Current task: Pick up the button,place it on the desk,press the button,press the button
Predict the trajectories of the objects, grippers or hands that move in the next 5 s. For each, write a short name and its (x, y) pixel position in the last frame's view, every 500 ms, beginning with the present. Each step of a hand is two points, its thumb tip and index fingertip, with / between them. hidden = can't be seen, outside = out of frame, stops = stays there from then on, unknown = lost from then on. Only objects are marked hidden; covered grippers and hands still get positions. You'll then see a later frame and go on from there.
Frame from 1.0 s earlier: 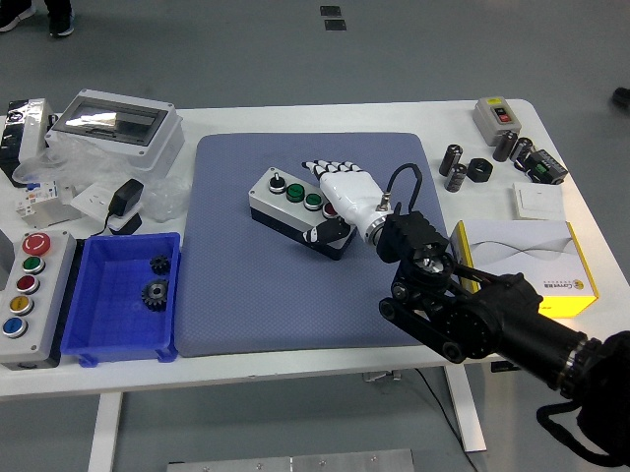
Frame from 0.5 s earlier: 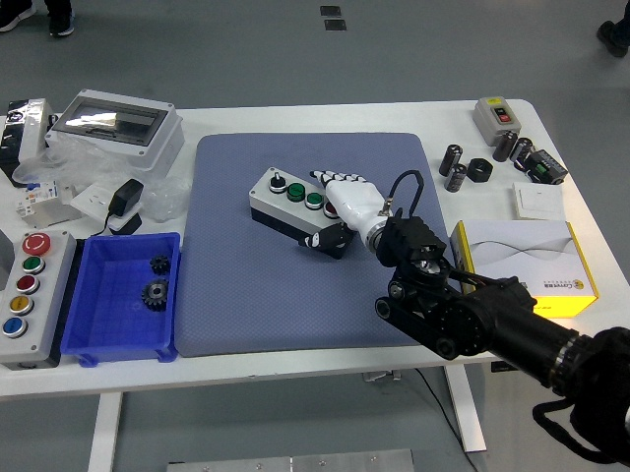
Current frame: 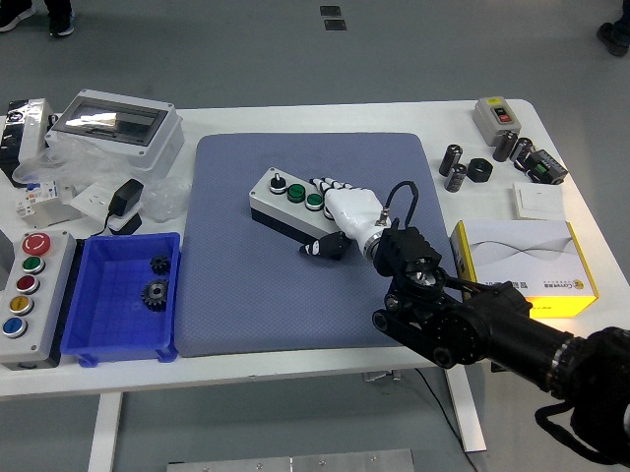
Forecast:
grey four-button control box: (302, 212) (301, 216) (300, 216) (312, 234) (342, 259) (346, 262) (351, 262) stops
white and black robot hand: (300, 250)/(310, 181) (303, 249)/(308, 185) (307, 248)/(305, 185) (324, 266)/(308, 198) (355, 287)/(337, 226) (358, 289)/(339, 231) (366, 287)/(342, 231) (365, 288)/(342, 230) (366, 283)/(342, 228) (373, 263)/(348, 219) (402, 240)/(376, 201)

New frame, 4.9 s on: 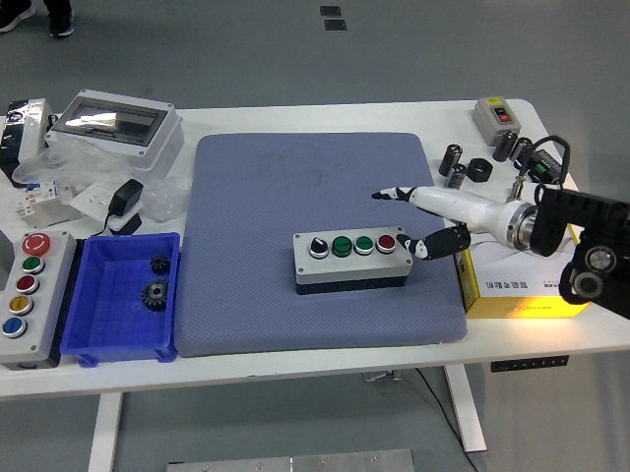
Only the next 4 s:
white and black robot hand: (398, 237)/(372, 196) (418, 251)/(390, 220) (414, 250)/(389, 230) (413, 255)/(391, 241) (409, 258)/(391, 239) (417, 226)/(394, 214) (406, 140)/(385, 115) (465, 137)/(464, 111) (480, 124)/(474, 104)

